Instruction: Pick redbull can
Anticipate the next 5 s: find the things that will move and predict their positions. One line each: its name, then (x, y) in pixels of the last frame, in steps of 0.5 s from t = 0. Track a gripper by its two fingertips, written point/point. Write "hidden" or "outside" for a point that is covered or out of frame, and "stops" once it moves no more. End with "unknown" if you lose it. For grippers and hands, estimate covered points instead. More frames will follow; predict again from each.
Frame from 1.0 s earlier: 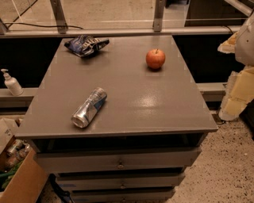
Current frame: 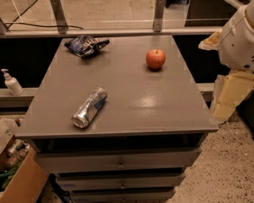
robot gripper: (214, 122)/(200, 46) (198, 119)/(175, 41) (182, 117)/(150, 36) (161, 114)/(125, 40) (141, 116)/(106, 60) (128, 119)/(93, 74) (117, 119)/(81, 80) (113, 119)/(81, 87) (112, 119)/(86, 94) (106, 111)/(93, 97) (104, 106)/(92, 92)

